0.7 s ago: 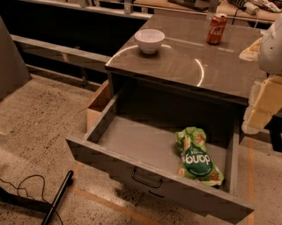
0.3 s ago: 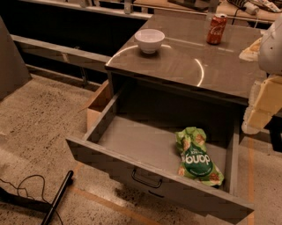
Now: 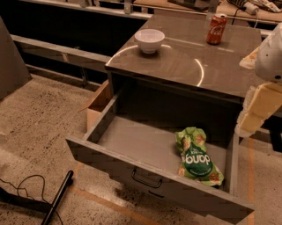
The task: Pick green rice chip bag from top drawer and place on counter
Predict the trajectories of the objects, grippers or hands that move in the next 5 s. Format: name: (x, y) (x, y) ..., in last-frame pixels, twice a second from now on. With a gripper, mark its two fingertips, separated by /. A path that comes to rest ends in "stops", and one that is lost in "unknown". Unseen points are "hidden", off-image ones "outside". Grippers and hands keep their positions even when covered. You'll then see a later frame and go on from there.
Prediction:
robot gripper with yellow fingers: (240, 134)/(241, 64) (220, 136)/(237, 81) (200, 140)/(232, 99) (187, 146)/(224, 112) (183, 148)/(223, 116) (183, 145)/(223, 117) (182, 140)/(221, 120) (177, 149)/(215, 132) (176, 154)/(211, 141) (177, 156)/(206, 148) (180, 156)/(197, 151)

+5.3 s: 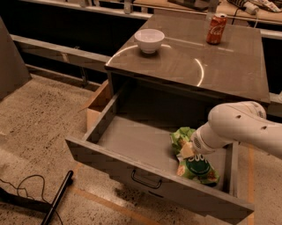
green rice chip bag: (194, 157) (193, 150) (191, 135) (189, 114) (185, 87) (184, 66) (186, 56) (188, 46) (189, 45) (189, 51) (188, 57)
robot gripper with yellow fingers: (182, 156)/(193, 152) (187, 148)/(193, 145) (188, 134)/(194, 131) (187, 114)/(193, 111) (184, 88)/(189, 85) (181, 67)/(187, 64) (182, 57)/(188, 54) (183, 47)/(189, 45) (184, 44)/(190, 42) (182, 52)/(202, 41) (180, 60)/(214, 40)

